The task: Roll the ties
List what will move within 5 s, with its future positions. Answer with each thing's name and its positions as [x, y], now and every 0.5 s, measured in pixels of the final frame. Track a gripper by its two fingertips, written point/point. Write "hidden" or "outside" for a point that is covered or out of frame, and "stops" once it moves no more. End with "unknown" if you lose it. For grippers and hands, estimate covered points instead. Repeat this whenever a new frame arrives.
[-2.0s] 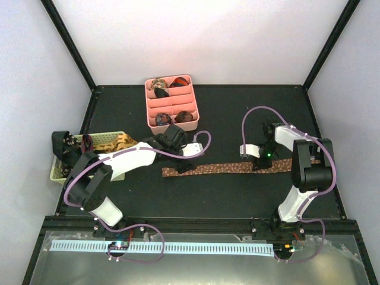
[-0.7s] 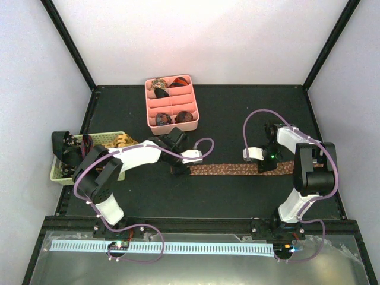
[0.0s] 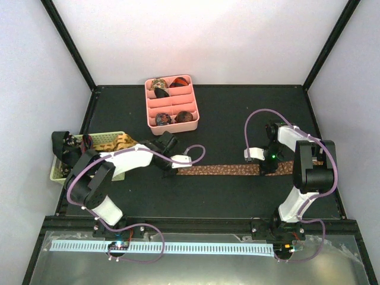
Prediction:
brown floral tie: [253, 169] [253, 169] [253, 169] [253, 169] [254, 171] [257, 175] [263, 176] stops
left gripper: [164, 177]/[177, 173] [159, 178]/[173, 174] [161, 177]/[175, 172] [163, 175]/[178, 170] [163, 176]/[178, 171] [166, 178]/[182, 173] [181, 183]/[196, 180] [190, 182]/[203, 180] [182, 182]/[197, 179] [173, 179]/[186, 174] [170, 177]/[183, 170]
right gripper: [261, 175]/[275, 172] [267, 167]/[281, 165] [276, 161]/[289, 160] [279, 170]/[293, 169] [287, 171]/[298, 169] [297, 171]/[304, 170] [296, 165]/[305, 166] [282, 153]/[294, 155] [256, 158]/[269, 159] [247, 179]/[261, 178] [248, 186]/[262, 184]

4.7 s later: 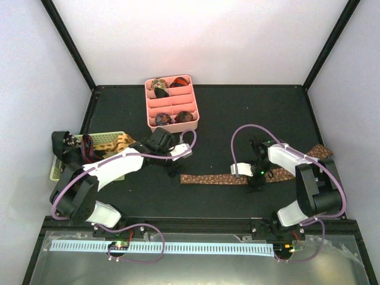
left gripper: [170, 176]/[182, 170] [170, 177]/[183, 170] [170, 178]/[183, 171] [170, 180]/[183, 173] [167, 185]/[181, 179] [164, 189]/[179, 185] [167, 187]/[181, 183] [170, 185]/[184, 182] [175, 183]/[190, 179] [167, 189]/[180, 184] [172, 189]/[186, 184]
right gripper: [249, 191]/[263, 189] [248, 181]/[261, 180] [248, 182]/[262, 180] [248, 180]/[261, 179] [229, 171]/[239, 172] [211, 163]/[218, 167] [204, 170]/[209, 173] [198, 176]/[202, 178] stops

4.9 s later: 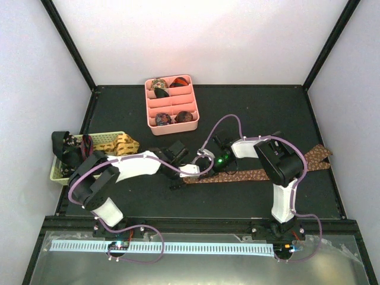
left gripper: [172, 189]/[185, 185] [177, 184]/[191, 179] [182, 182]/[195, 177] [184, 181]/[198, 176] [184, 181]/[198, 176] [184, 182]/[198, 176] [186, 182]/[201, 177] [186, 188]/[199, 181] [187, 191]/[198, 184] [194, 186]/[205, 181] [187, 189]/[199, 183]
right gripper: [198, 176]/[202, 178] [198, 176]/[202, 178] [201, 174]/[206, 176] [204, 171]/[210, 173] [205, 170]/[211, 173] [206, 170]/[212, 172] [205, 170]/[212, 172] [206, 171]/[214, 173] [209, 173]/[217, 175] stops

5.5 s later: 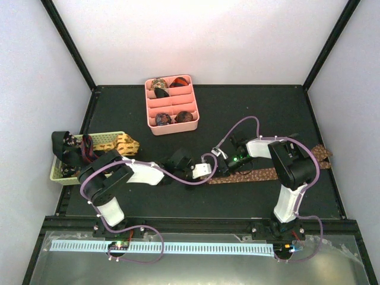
left gripper: [191, 189]/[205, 182] [186, 190]/[201, 183] [187, 189]/[202, 183] [191, 188]/[206, 182] [187, 188]/[203, 180] [185, 187]/[201, 179] [185, 187]/[202, 179] [188, 187]/[204, 180] [191, 186]/[207, 181] [189, 188]/[204, 182] [183, 191]/[197, 183]

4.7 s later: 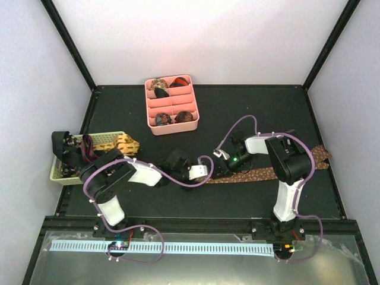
left gripper: [186, 190]/[200, 183] [180, 191]/[194, 183] [191, 183]/[205, 178] [191, 188]/[208, 181] [190, 187]/[209, 180] [192, 185]/[209, 179] [191, 189]/[205, 181] [192, 183]/[208, 174] [192, 189]/[205, 181] [194, 187]/[207, 180] [196, 183]/[209, 177]
right gripper: [212, 177]/[220, 178] [212, 177]/[220, 178] [212, 177]/[220, 178] [214, 176]/[220, 178] [213, 175]/[220, 177] [213, 174]/[220, 176] [212, 175]/[220, 176] [212, 175]/[220, 176] [212, 175]/[220, 176] [215, 172]/[222, 174] [216, 170]/[223, 172]

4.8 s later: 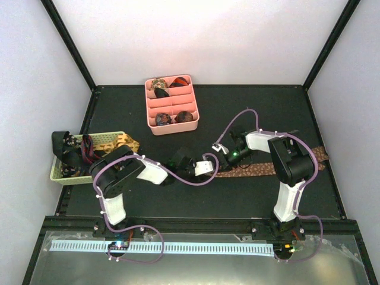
left gripper: [196, 183]/[210, 176] [195, 184]/[208, 178] [189, 189]/[202, 181] [192, 182]/[207, 176] [190, 182]/[206, 175] [188, 182]/[206, 174] [193, 181]/[213, 174] [193, 183]/[211, 175] [192, 183]/[211, 176] [194, 184]/[207, 177] [194, 186]/[204, 177]

